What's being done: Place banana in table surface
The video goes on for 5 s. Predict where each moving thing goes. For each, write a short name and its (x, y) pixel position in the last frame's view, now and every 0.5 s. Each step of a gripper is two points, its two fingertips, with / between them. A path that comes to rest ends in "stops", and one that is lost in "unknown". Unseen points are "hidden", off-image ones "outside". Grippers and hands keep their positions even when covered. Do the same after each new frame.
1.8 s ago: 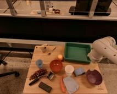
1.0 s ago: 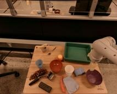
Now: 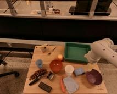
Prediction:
robot's right gripper: (89, 69)/(85, 56) (84, 69)/(80, 56) (81, 70)/(76, 56) (77, 70)/(72, 57) (73, 70)/(68, 57) (70, 70)/(64, 57) (65, 69)/(61, 56) (60, 67)/(57, 55) (56, 66)/(53, 54) (52, 64)/(50, 52) (47, 60)/(45, 49)

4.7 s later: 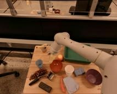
robot's right gripper: (50, 62)/(48, 51) (47, 58)/(45, 47) (46, 55)/(44, 45) (42, 55)/(41, 46) (40, 54)/(40, 44) (39, 53)/(39, 43) (38, 52)/(38, 43) (38, 52)/(38, 43) (39, 52)/(39, 43) stops

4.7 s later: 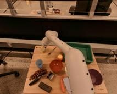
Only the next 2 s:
robot's right gripper: (39, 52)/(39, 43) (39, 52)/(39, 44) (38, 49)/(38, 47) (38, 48)/(38, 47) (38, 47)/(38, 46)

